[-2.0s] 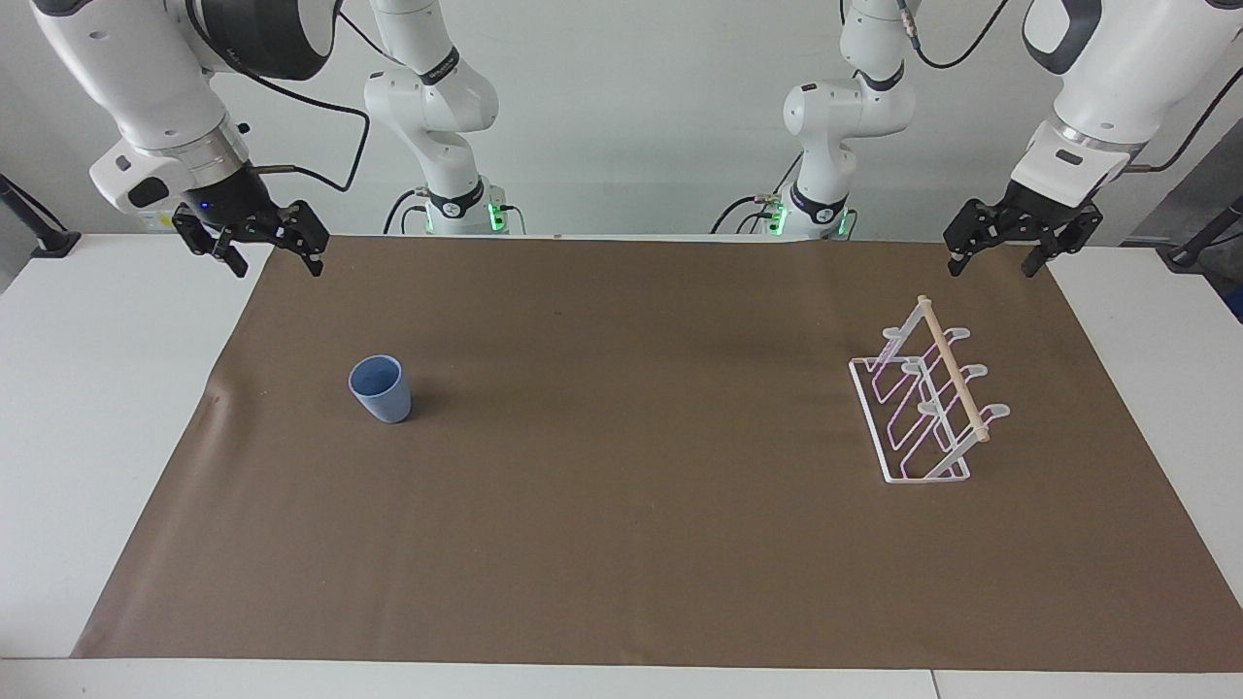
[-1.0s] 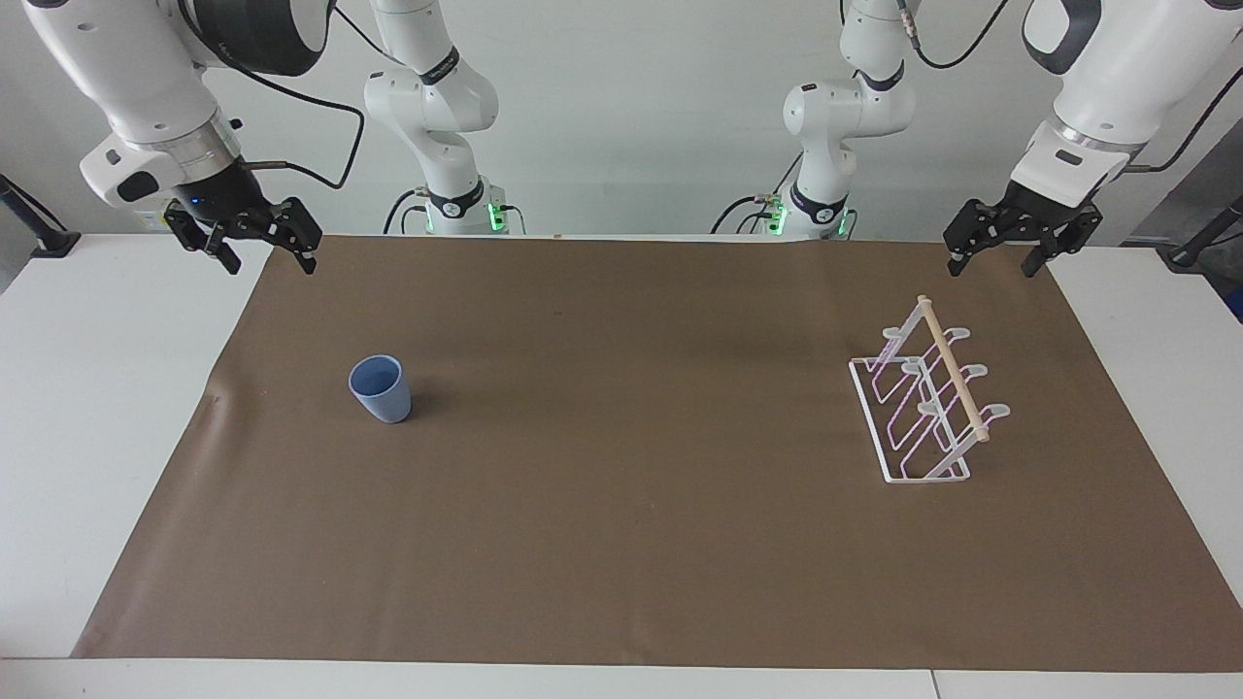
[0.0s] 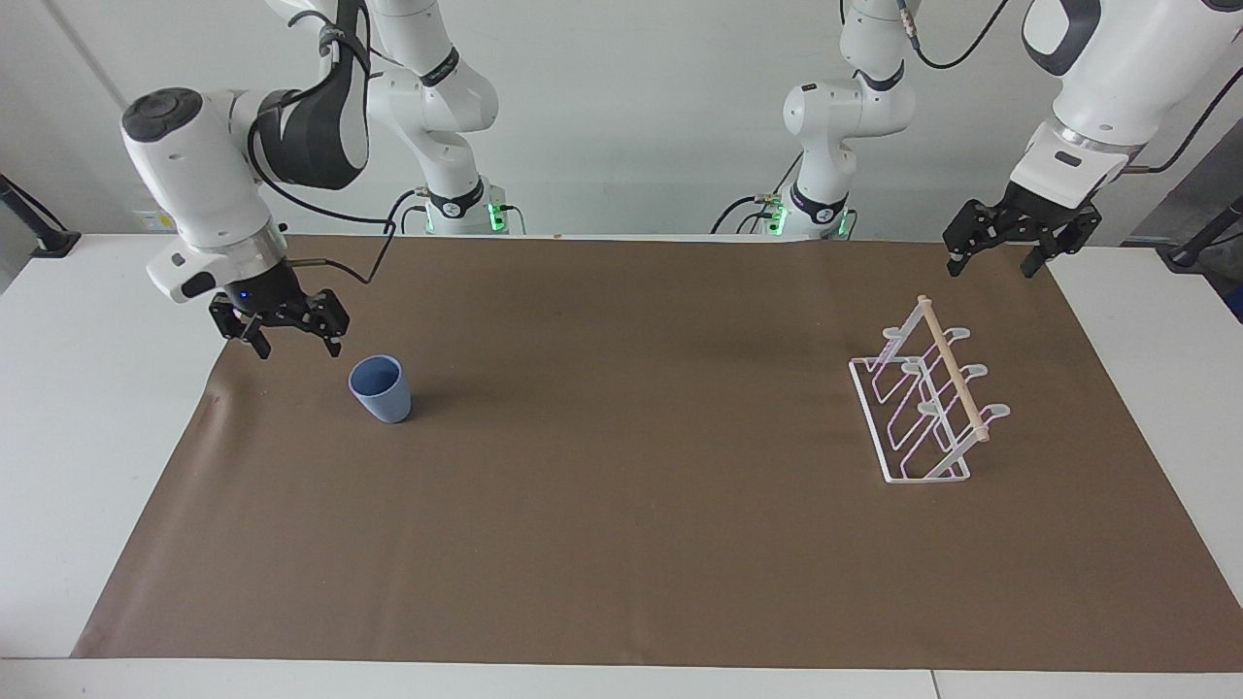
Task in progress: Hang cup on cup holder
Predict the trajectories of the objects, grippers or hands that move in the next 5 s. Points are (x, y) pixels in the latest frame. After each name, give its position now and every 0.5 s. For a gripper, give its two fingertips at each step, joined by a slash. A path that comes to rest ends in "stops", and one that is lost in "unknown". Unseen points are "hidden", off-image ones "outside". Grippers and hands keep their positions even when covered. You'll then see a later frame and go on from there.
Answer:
blue plastic cup: (381, 388) (381, 388) (381, 388) (381, 389) (383, 392) (391, 386) (422, 363) (480, 325) (551, 293) (636, 276) (693, 274)
robot's left gripper: (957, 272)/(1026, 272) (957, 272)/(1026, 272) (957, 271)/(1026, 271) (957, 271)/(1026, 271) (956, 271)/(1025, 271) (956, 271)/(1025, 271) (950, 269)/(1018, 269) (931, 264)/(988, 269) (876, 262)/(904, 269) (841, 265)/(829, 255) (785, 288)/(751, 265)
robot's right gripper: (267, 353)/(333, 351) (303, 389)/(362, 386) (320, 390)/(376, 388) (339, 393)/(372, 391) (358, 394)/(361, 394) (367, 391)/(370, 391) (392, 370)/(395, 369) (452, 334)/(454, 332) (519, 307)/(521, 305) (619, 291)/(621, 289) (662, 283)/(664, 282)

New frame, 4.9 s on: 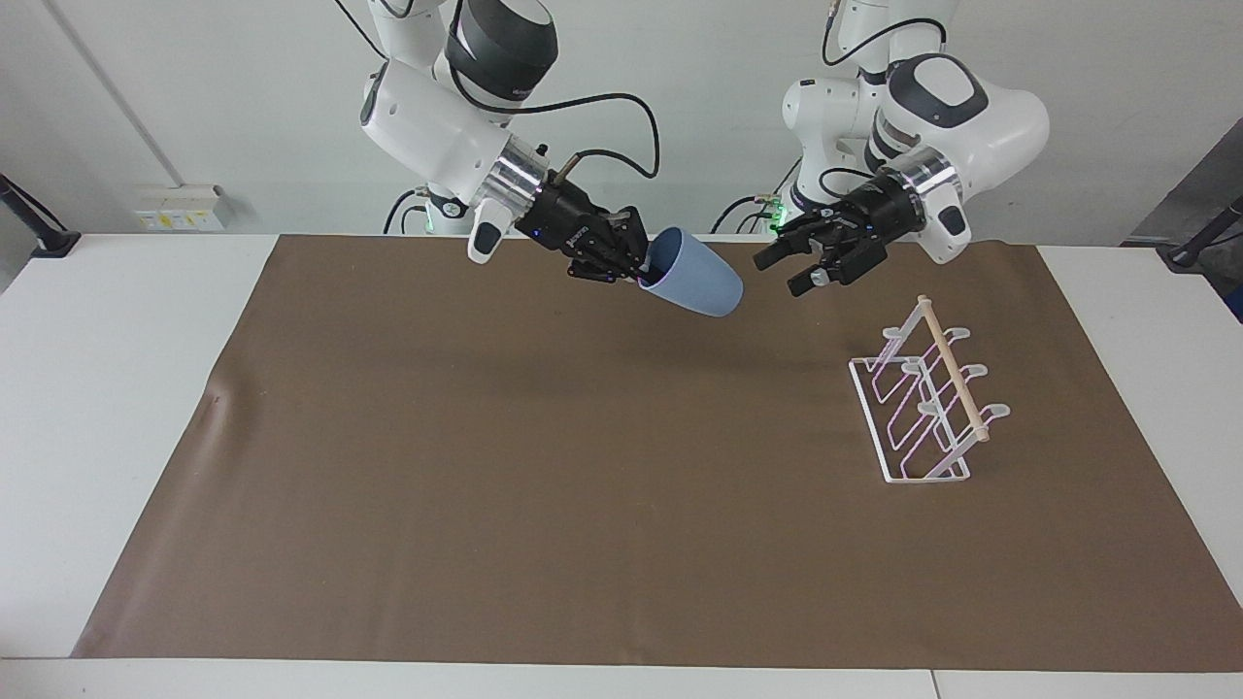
blue plastic cup: (691, 274) (707, 274) (705, 274) (705, 275) (705, 276) (704, 276) (700, 278) (702, 281) (725, 300) (786, 330) (828, 329)
robot's left gripper: (796, 288)/(762, 266) (766, 289)/(731, 260) (750, 288)/(716, 260) (745, 296)/(710, 269) (751, 306)/(711, 278) (744, 308)/(709, 283) (738, 307)/(709, 286) (740, 309)/(710, 287) (754, 321)/(726, 302) (832, 353)/(803, 337) (856, 352)/(844, 339)
robot's right gripper: (659, 283)/(661, 282) (675, 281)/(678, 279) (675, 282)/(677, 281) (674, 284)/(676, 282) (675, 283)/(677, 282) (673, 284)/(675, 283) (672, 286)/(673, 284) (660, 289)/(684, 276) (641, 291)/(681, 268) (589, 319)/(633, 287) (515, 349)/(577, 321)

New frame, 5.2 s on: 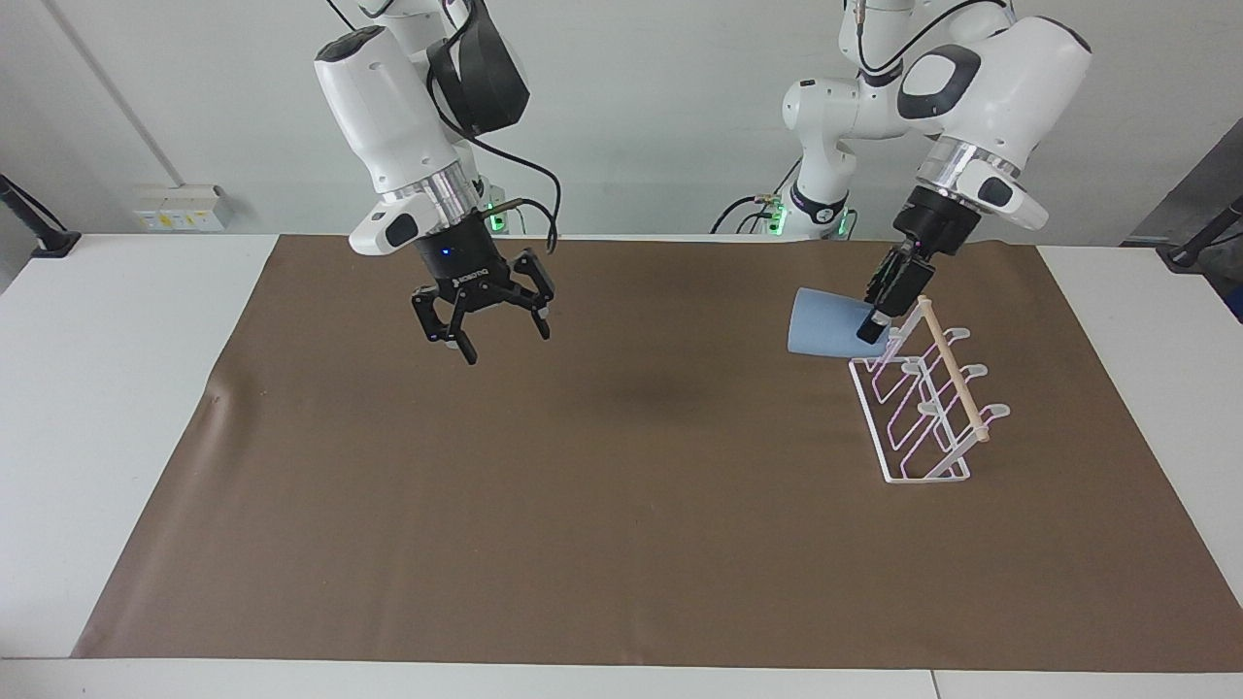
blue plastic cup: (837, 324) (870, 305) (913, 323) (955, 358) (957, 390) (947, 399) (940, 406) (928, 416) (913, 430) stops
robot's left gripper: (867, 339)/(861, 327) (890, 311)/(902, 298) (935, 322)/(962, 308) (964, 377)/(996, 361) (961, 406)/(996, 389) (949, 412)/(983, 396) (944, 416)/(978, 400) (934, 417)/(975, 399) (951, 399)/(1000, 378) (940, 351)/(1004, 338) (944, 308)/(1016, 305)
robot's right gripper: (477, 359)/(545, 336) (407, 332)/(482, 313) (325, 286)/(402, 276) (270, 259)/(343, 258) (321, 264)/(390, 265) (278, 271)/(349, 268) stops

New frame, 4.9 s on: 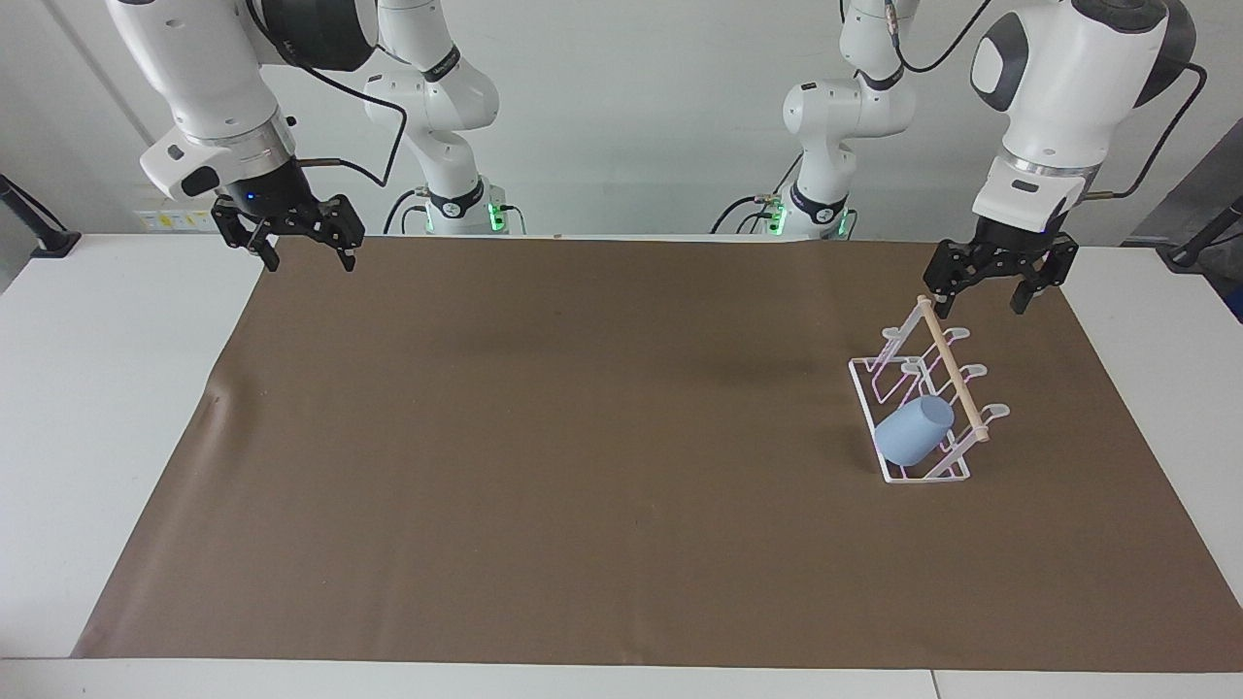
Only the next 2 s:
robot's left gripper: (945, 316)/(1016, 310) (943, 287)/(1014, 286) (946, 282)/(1018, 282) (954, 271)/(1025, 270) (958, 261)/(1027, 262)

